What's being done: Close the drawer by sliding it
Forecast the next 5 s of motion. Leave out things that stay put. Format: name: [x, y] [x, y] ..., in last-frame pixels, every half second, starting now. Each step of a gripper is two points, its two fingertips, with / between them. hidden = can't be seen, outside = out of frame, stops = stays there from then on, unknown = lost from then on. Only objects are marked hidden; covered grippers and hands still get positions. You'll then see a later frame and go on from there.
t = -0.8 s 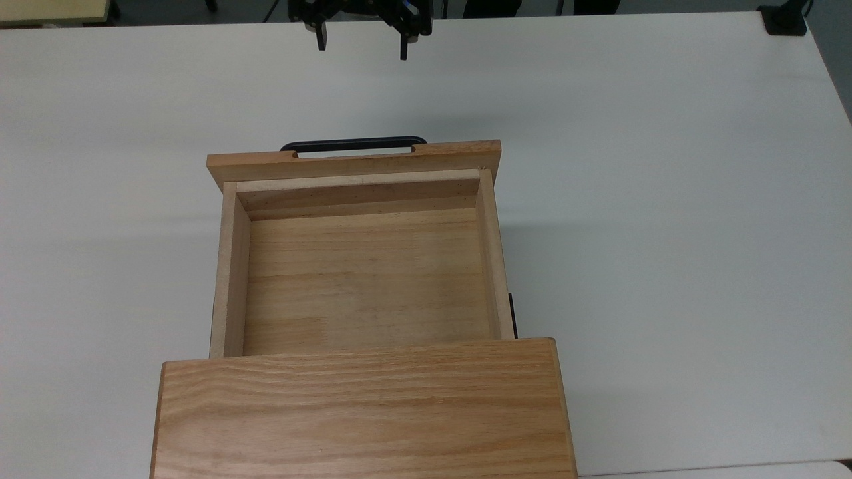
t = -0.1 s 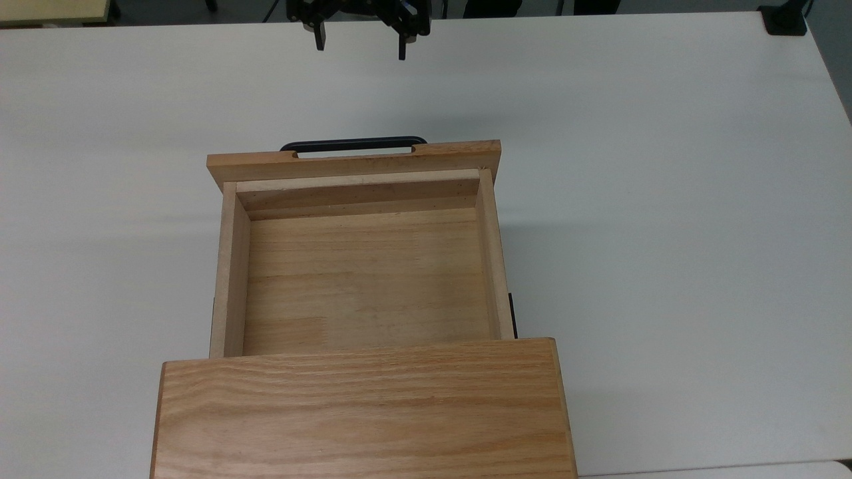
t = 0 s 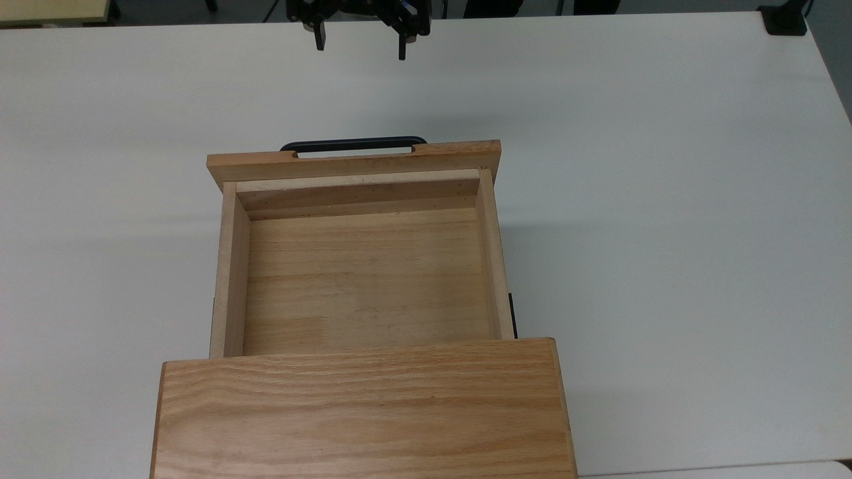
wooden drawer with black handle: [359, 262] [359, 262] [359, 262] [359, 262] [359, 262] [359, 263] [359, 288] [360, 339] [362, 385] [363, 430] [363, 447]
gripper: [326, 49]/[400, 57] [351, 60]/[377, 62] [363, 65]/[366, 65] [368, 72]/[371, 72] [365, 111]/[368, 111] [367, 161]/[370, 161] [366, 190]/[368, 190] [364, 238]/[367, 238] [359, 283]/[362, 283] [358, 334]/[361, 334] [358, 361]/[361, 361]

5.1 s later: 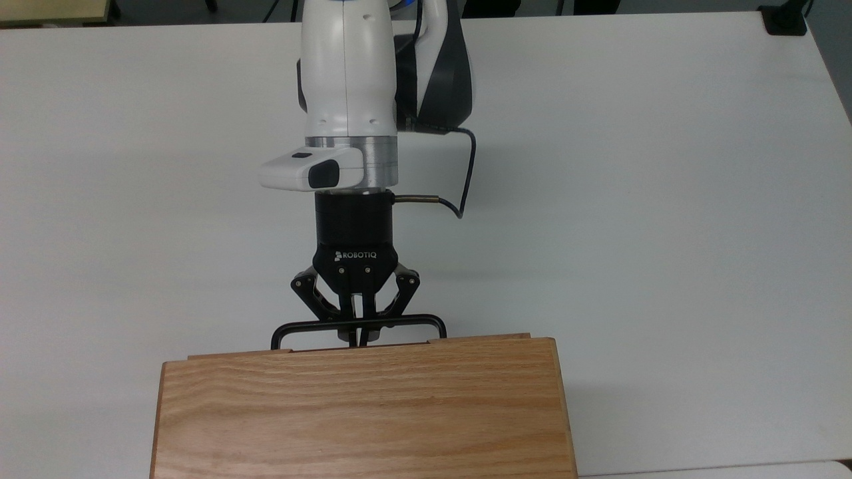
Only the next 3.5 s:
gripper: [358, 364]/[361, 364] [359, 374]/[362, 374] [356, 373]/[359, 372] [353, 308]/[356, 308] [344, 150]/[347, 150] [340, 48]/[343, 48] [325, 41]/[359, 41] [304, 34]/[379, 34]

